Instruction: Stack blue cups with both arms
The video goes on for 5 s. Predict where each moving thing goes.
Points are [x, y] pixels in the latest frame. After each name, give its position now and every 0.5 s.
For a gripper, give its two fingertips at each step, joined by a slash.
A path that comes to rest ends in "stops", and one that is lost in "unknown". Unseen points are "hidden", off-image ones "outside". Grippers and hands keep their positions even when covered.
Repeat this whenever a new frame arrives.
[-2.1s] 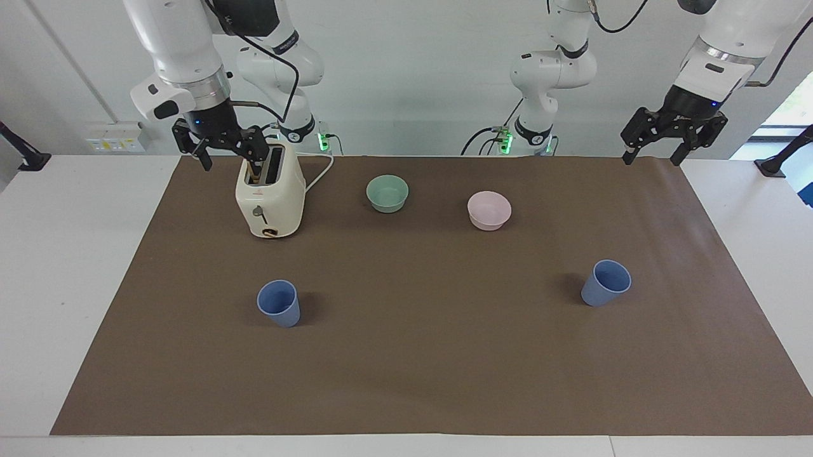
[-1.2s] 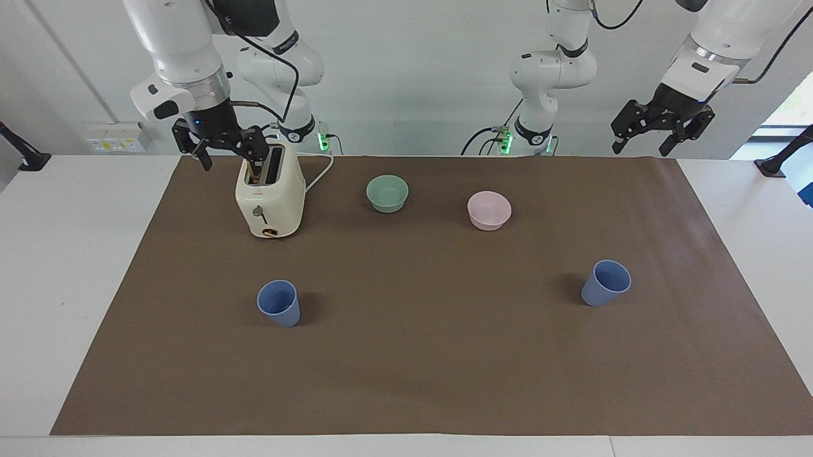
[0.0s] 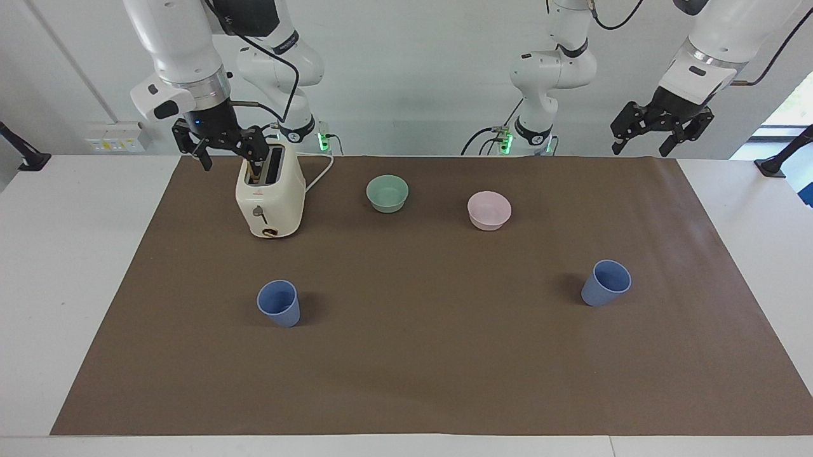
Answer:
blue cup: [606, 283] [606, 283] [606, 283] [606, 283] [606, 283] [606, 283] [606, 283] [607, 284] [596, 287] [532, 280] [470, 269]
robot's left gripper: [618, 151]/[662, 153] [616, 154]/[659, 155] [621, 160]/[665, 161] [648, 215]/[687, 212] [637, 265]/[670, 258] [620, 278]/[649, 268] [612, 281]/[634, 274] [618, 282]/[619, 281] [619, 284]/[620, 283] [541, 276]/[542, 275] [476, 264]/[478, 263]

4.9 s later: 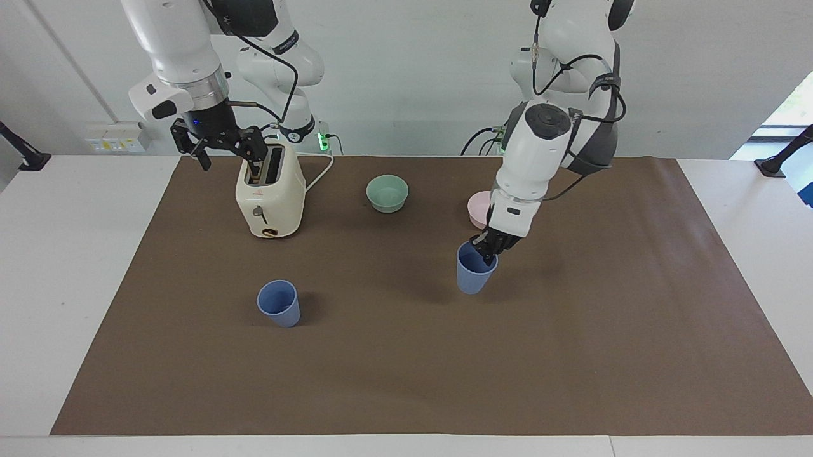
blue cup: [476, 268] [453, 272] [442, 275] stops
robot's left gripper: [488, 263]/[489, 263] [462, 269]/[464, 269] [452, 271]/[453, 271] [446, 274]/[459, 269] [481, 275]/[514, 263] [549, 257]/[585, 248] [597, 232]/[638, 230] [620, 203]/[664, 203] [627, 172]/[673, 173] [629, 156]/[675, 158] [625, 157]/[670, 159]
robot's right gripper: [210, 167]/[255, 172] [210, 167]/[255, 172] [209, 167]/[254, 172] [209, 167]/[254, 172] [209, 167]/[254, 172] [208, 169]/[254, 174] [208, 185]/[253, 190] [209, 257]/[253, 261] [219, 288]/[261, 291] [236, 298]/[275, 300] [250, 301]/[271, 302]

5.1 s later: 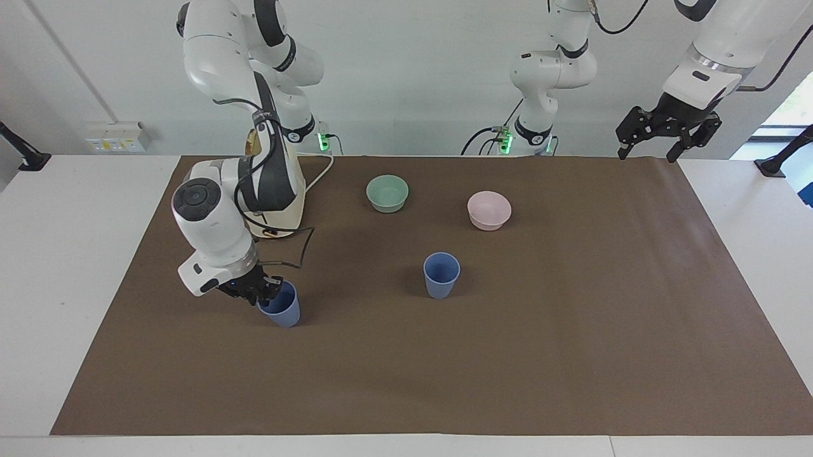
blue cup: [278, 303] [276, 303] [332, 267] [417, 232] [440, 236] [444, 249] [445, 255] [444, 260] [442, 268] stops
robot's right gripper: [254, 302]/[267, 302] [257, 298]/[259, 298] [310, 260]/[312, 260] [401, 220]/[403, 220] [421, 229]/[423, 229] [424, 243]/[426, 243] [426, 249]/[428, 249] [424, 255]/[426, 255] [423, 257]/[426, 257] [403, 251]/[426, 251] [318, 211]/[362, 213]

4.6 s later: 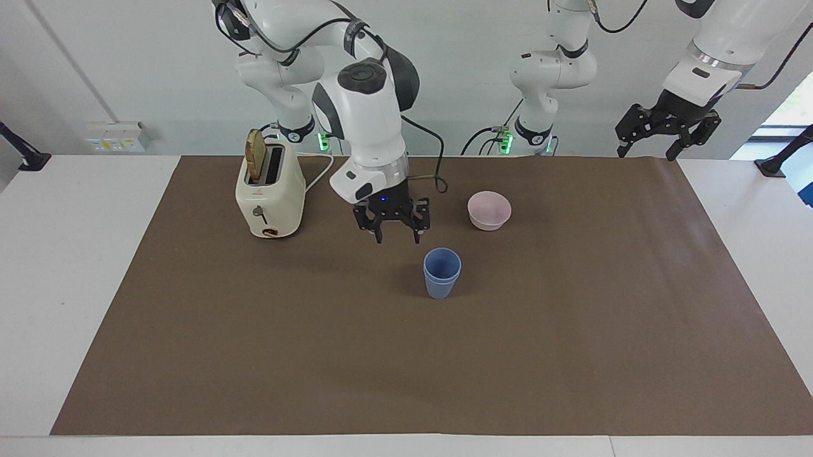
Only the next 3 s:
robot's right gripper: [382, 241]/[414, 241] [293, 199]/[339, 201] [257, 179]/[304, 181] [235, 180]/[281, 184] [211, 155]/[258, 160] [215, 140]/[262, 144] [215, 141]/[262, 144]

